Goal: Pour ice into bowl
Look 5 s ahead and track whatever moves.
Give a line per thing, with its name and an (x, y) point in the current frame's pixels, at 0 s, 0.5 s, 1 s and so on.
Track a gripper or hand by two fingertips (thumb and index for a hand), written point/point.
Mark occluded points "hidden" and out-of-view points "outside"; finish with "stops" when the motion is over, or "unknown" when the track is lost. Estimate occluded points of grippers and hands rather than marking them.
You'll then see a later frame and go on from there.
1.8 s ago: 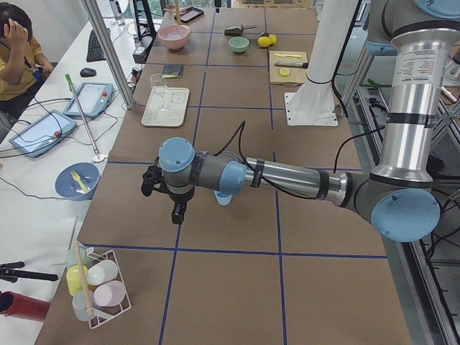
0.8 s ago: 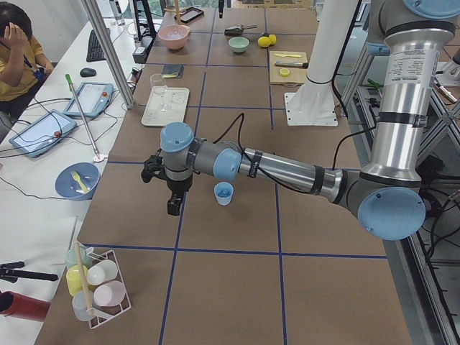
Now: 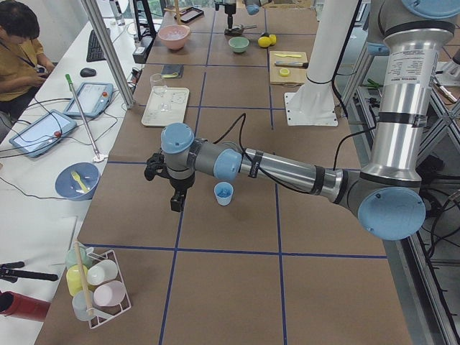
green bowl: (239, 45) (239, 45) (239, 46) (236, 69) (232, 91) (228, 114) (228, 117) stops
robot's left gripper: (180, 208)/(189, 187) (180, 207)/(189, 185) (180, 207)/(189, 186) (181, 208)/(190, 186) (182, 203)/(192, 181) (186, 181)/(196, 161) (195, 181)/(206, 161) (210, 193)/(217, 173) (228, 201)/(230, 182) stops
robot's right gripper: (233, 40)/(233, 36) (239, 46)/(239, 42) (238, 46)/(238, 46) (230, 57)/(230, 57) (232, 86)/(232, 86) (231, 113)/(232, 113) (233, 120)/(233, 120) (223, 111)/(229, 108) (217, 100)/(225, 98) (217, 99)/(225, 97) (219, 97)/(226, 95)

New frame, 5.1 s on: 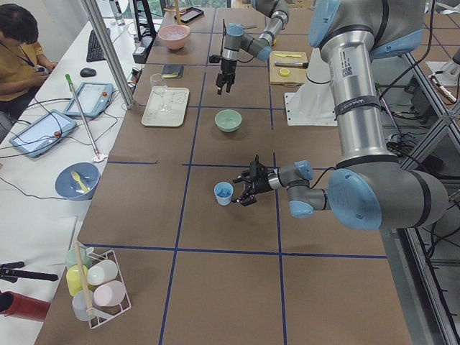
light blue cup: (224, 193) (223, 193) (223, 193) (221, 191) (218, 187) (215, 183) (211, 168) (213, 150) (214, 133) (215, 120) (217, 119)
robot's left gripper: (232, 201)/(233, 183) (227, 203)/(228, 186) (224, 204)/(225, 187) (223, 203)/(224, 187) (219, 207)/(219, 190) (214, 204)/(215, 192) (206, 173)/(210, 164) (206, 143)/(211, 137) (207, 124)/(214, 124) (209, 117)/(216, 122) (213, 112)/(218, 123)
robot's right gripper: (219, 97)/(227, 95) (220, 95)/(227, 93) (220, 95)/(228, 93) (220, 95)/(228, 93) (220, 95)/(228, 93) (220, 94)/(227, 92) (217, 85)/(225, 85) (214, 65)/(222, 65) (212, 55)/(220, 56) stops

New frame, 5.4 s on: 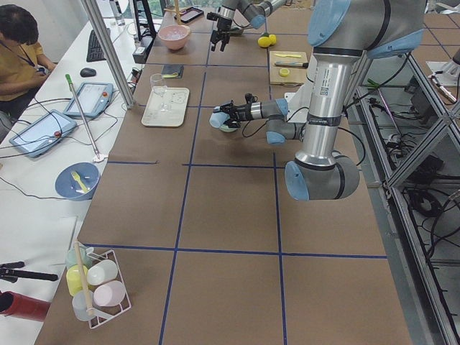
light blue cup: (218, 119) (222, 115) (226, 112) (228, 111) (229, 114) (230, 124) (229, 160) (227, 176) (226, 187) (227, 192) (228, 194)
robot's left gripper: (214, 110)/(217, 122) (222, 109)/(223, 122) (223, 106)/(224, 119) (223, 102)/(224, 115) (224, 108)/(228, 115) (225, 130)/(230, 129) (224, 163)/(228, 156) (223, 184)/(226, 173) (222, 195)/(223, 183) (223, 200)/(224, 188) (224, 202)/(225, 190)

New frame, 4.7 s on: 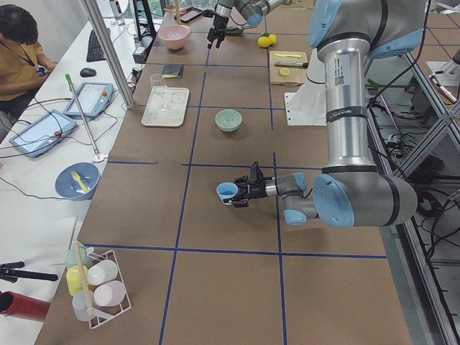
green bowl: (228, 120) (228, 120) (228, 120) (228, 120) (228, 120) (228, 120) (228, 120) (228, 120) (228, 120) (227, 119) (227, 106)
robot's left gripper: (223, 200)/(224, 189) (224, 202)/(225, 190) (226, 204)/(228, 188) (230, 204)/(233, 188) (242, 214)/(250, 200) (238, 216)/(251, 206) (220, 228)/(236, 217) (201, 223)/(218, 209) (196, 219)/(213, 205) (194, 220)/(211, 206) (188, 229)/(202, 211)
robot's right gripper: (209, 51)/(216, 50) (209, 51)/(216, 50) (209, 50)/(217, 50) (210, 50)/(217, 50) (211, 49)/(218, 49) (215, 58)/(223, 57) (220, 80)/(228, 78) (223, 110)/(231, 105) (226, 117)/(233, 112) (229, 118)/(231, 116) (228, 98)/(228, 98)

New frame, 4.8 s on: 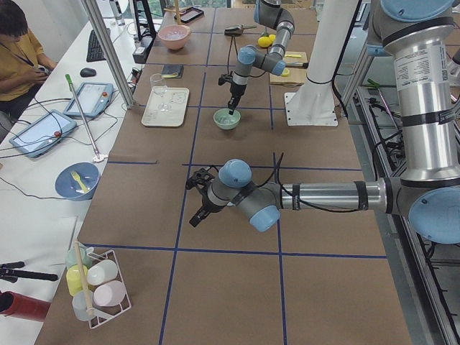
green bowl: (226, 119) (227, 86) (227, 54) (232, 49) (235, 46) stops
hand on the left: (42, 71)/(47, 75) (43, 70)/(48, 74) (43, 69)/(49, 72) (39, 64)/(45, 67) (37, 62)/(43, 65) (40, 63)/(46, 67) (41, 66)/(47, 71) (41, 67)/(46, 72) (40, 64)/(45, 69) (39, 63)/(45, 67) (41, 68)/(47, 72)
robot's left gripper: (191, 226)/(206, 210) (188, 231)/(201, 212) (198, 226)/(206, 203) (198, 220)/(205, 197) (197, 218)/(204, 195) (197, 218)/(204, 195) (195, 224)/(203, 202) (190, 240)/(200, 216) (185, 241)/(192, 215) (193, 244)/(199, 217) (188, 239)/(195, 213)
robot's right gripper: (230, 111)/(230, 111) (225, 74)/(225, 74) (229, 48)/(229, 48) (234, 45)/(234, 44) (236, 46)/(236, 46) (236, 46)/(237, 44) (228, 30)/(229, 25) (223, 8)/(224, 3) (223, 1)/outside stops

